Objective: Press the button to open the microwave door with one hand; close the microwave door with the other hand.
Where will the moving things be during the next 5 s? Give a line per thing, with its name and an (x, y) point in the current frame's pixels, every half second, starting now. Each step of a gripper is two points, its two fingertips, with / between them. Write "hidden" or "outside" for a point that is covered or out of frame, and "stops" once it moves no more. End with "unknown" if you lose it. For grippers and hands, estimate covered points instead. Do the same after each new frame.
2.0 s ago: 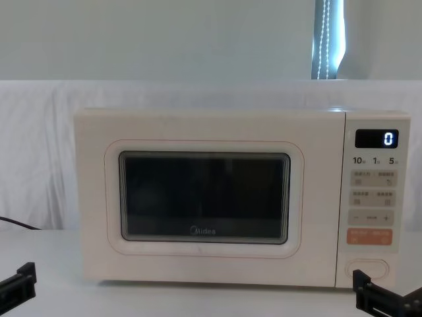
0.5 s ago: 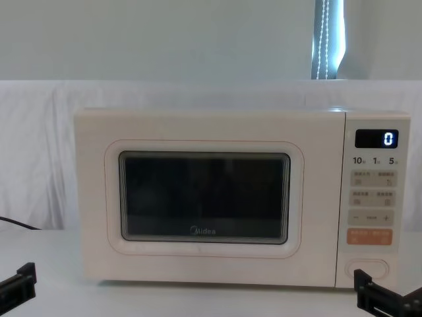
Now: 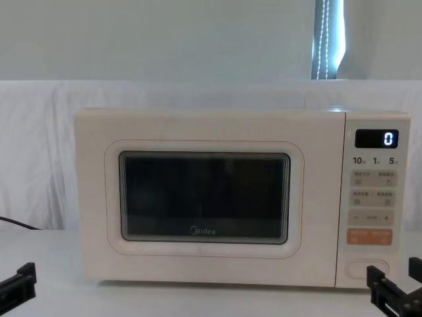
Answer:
right gripper: (372, 275)/(413, 267) (396, 274)/(406, 271) (394, 266)/(402, 264) (386, 264)/(393, 262) (373, 265)/(380, 263) (366, 266)/(373, 265) stops

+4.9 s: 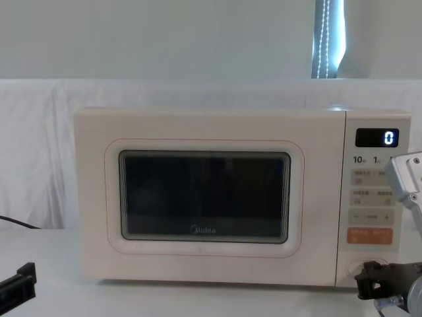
cream microwave door with window: (209, 197) (209, 197) (209, 197) (210, 197) (212, 201) (207, 217) (163, 228) (138, 227) (123, 228) stops
right gripper: (367, 269)/(373, 267) (365, 268)/(372, 267) (365, 266)/(371, 265) (365, 265)/(372, 264) (367, 266)/(374, 265) (375, 268)/(382, 267) (375, 267)/(382, 266) (370, 270)/(377, 269) (372, 268)/(378, 266) (385, 260)/(391, 259) (400, 259)/(407, 258)

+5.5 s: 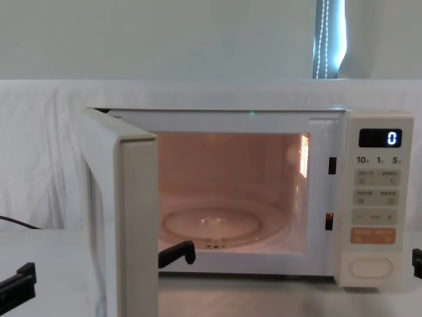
left gripper: (31, 271)/(22, 273) (31, 271)/(22, 273) (31, 271)/(22, 273) (31, 271)/(22, 273) (31, 271)/(22, 273) (31, 271)/(22, 273) (27, 270)/(18, 272) (18, 263)/(10, 265) (14, 253)/(6, 253) (33, 225)/(25, 224) (61, 198)/(54, 198)

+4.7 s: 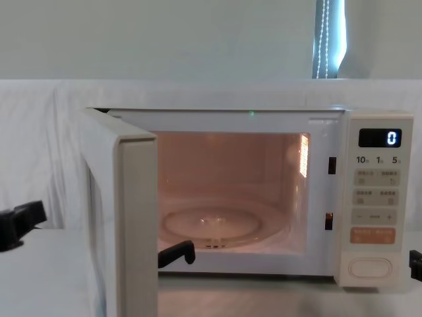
cream microwave door with window: (123, 228) (135, 228) (147, 228) (170, 227) (193, 221) (211, 215) (218, 210) (218, 206) (215, 202) (213, 199) (212, 198)
left gripper: (43, 211)/(36, 210) (73, 190)/(67, 189) (104, 170)/(98, 169) (134, 155)/(129, 154) (164, 147)/(160, 146) (194, 140)/(189, 139) (202, 140)/(198, 139) (205, 143)/(201, 141) (208, 146)/(204, 144) stops

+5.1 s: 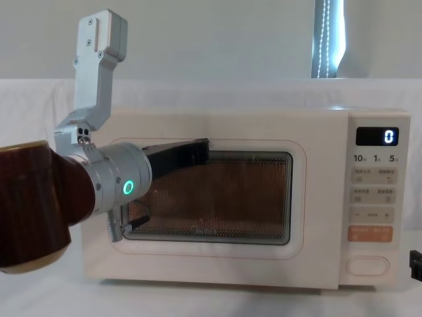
left gripper: (208, 148)/(204, 145) (208, 141)/(204, 138) (210, 138)/(206, 135) (209, 138)/(205, 136) (186, 143)/(181, 140) (148, 149)/(142, 145) (98, 174)/(84, 172) (61, 208)/(49, 207) (44, 242)/(37, 242) (45, 257)/(37, 257) (46, 258)/(38, 258)

